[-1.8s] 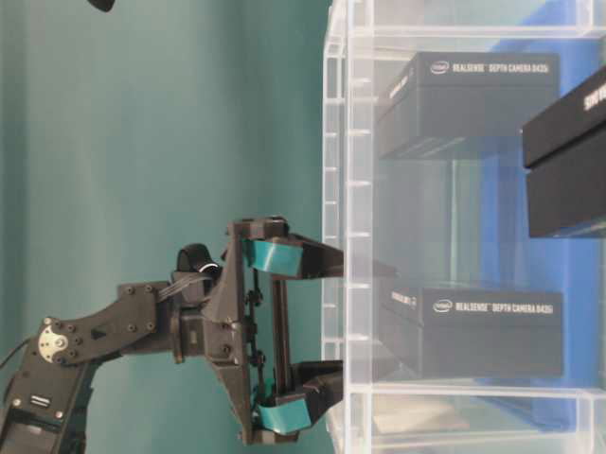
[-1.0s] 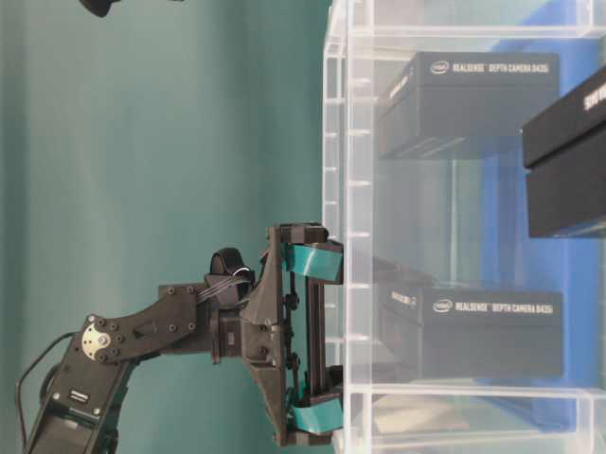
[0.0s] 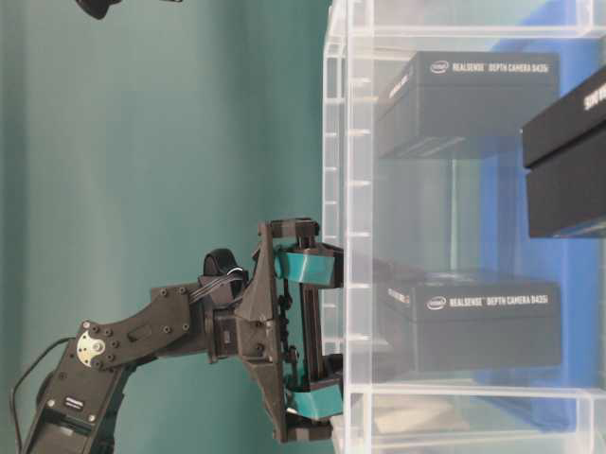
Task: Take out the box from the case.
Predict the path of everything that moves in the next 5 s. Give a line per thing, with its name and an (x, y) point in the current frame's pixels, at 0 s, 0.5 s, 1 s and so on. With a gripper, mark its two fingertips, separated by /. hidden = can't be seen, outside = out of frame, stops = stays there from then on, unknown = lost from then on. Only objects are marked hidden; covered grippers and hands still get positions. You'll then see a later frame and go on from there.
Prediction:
black RealSense camera box: (466, 321) (363, 334) (271, 341) (187, 344) (140, 346) (140, 346) (140, 346) (140, 346) (135, 359) (114, 406) (149, 445)
robot's left gripper: (425, 343)/(420, 278) (354, 371)/(353, 302) (184, 366)/(175, 296) (116, 376)/(105, 305) (117, 378)/(106, 306) (116, 378)/(106, 306) (116, 377)/(105, 306) (116, 378)/(105, 307) (112, 382)/(101, 305) (63, 450)/(49, 336) outside/(60, 384)

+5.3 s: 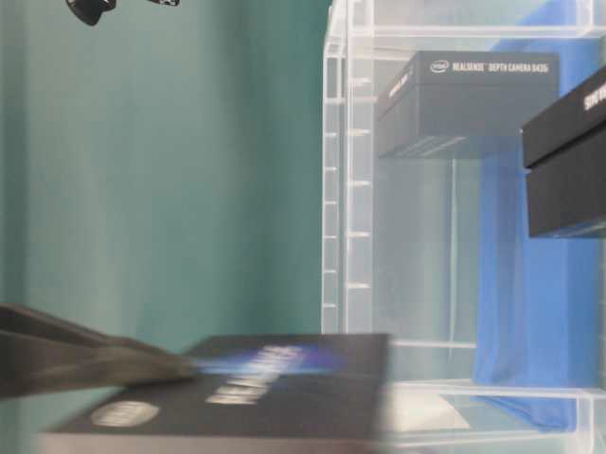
black RealSense camera box: (223, 445) (488, 452) (593, 452) (604, 452) stops
robot's left gripper: outside/(179, 381) outside/(417, 434) outside/(592, 448) outside outside outside/(453, 385) outside/(137, 413) outside outside outside outside

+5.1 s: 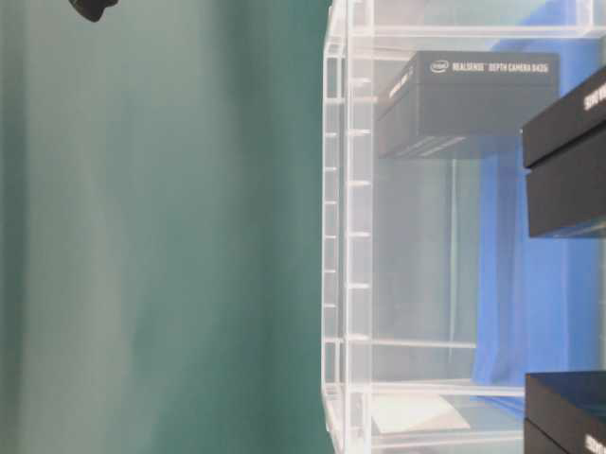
robot's right gripper: outside outside outside outside (291, 83)/outside (295, 174)/(302, 71) (299, 170)/(304, 66) (303, 168)/(307, 64) (303, 170)/(307, 66) (313, 168)/(318, 66) (335, 167)/(341, 66)

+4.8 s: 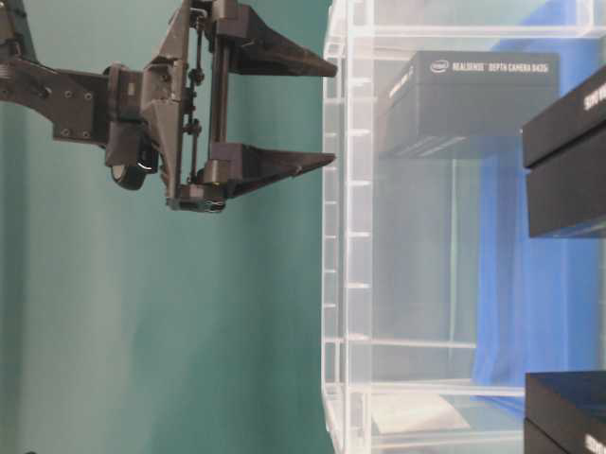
black RealSense camera box: (467, 106) (467, 106) (467, 106) (467, 106) (468, 103) (460, 98) (404, 88) (301, 71) (266, 69) (231, 67) (219, 66)
robot's right gripper: (325, 168)/(331, 67) (353, 168)/(361, 69) (393, 175)/(400, 75) (414, 178)/(421, 78) (415, 161)/(419, 88) (417, 150)/(418, 76) (352, 143)/(351, 69) (239, 122)/(238, 46) (178, 118)/(177, 41) stops

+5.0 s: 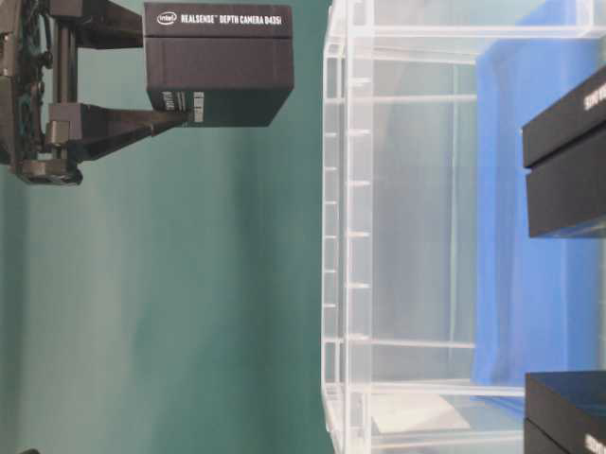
black RealSense camera box: (219, 66) (217, 60) (210, 45) (188, 15) (182, 0) (234, 0) (450, 0) (561, 0) (599, 0) (602, 0) (604, 0)
robot's right gripper: (177, 116)/(176, 39) (177, 116)/(176, 39) (163, 106)/(159, 18) (129, 61)/outside outside outside outside outside outside outside outside

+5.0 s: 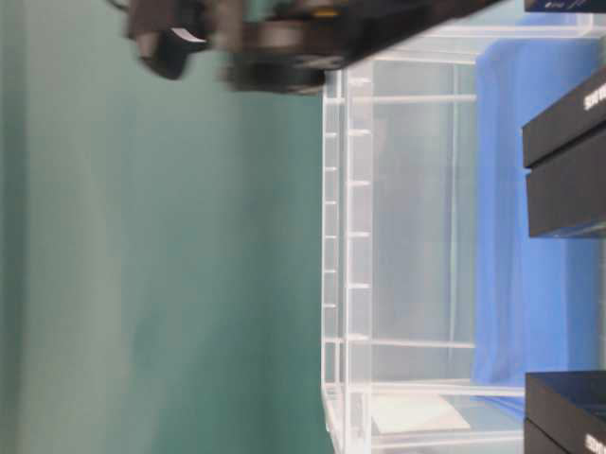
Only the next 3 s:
robot's right gripper: outside (283, 1)/outside outside outside outside outside outside

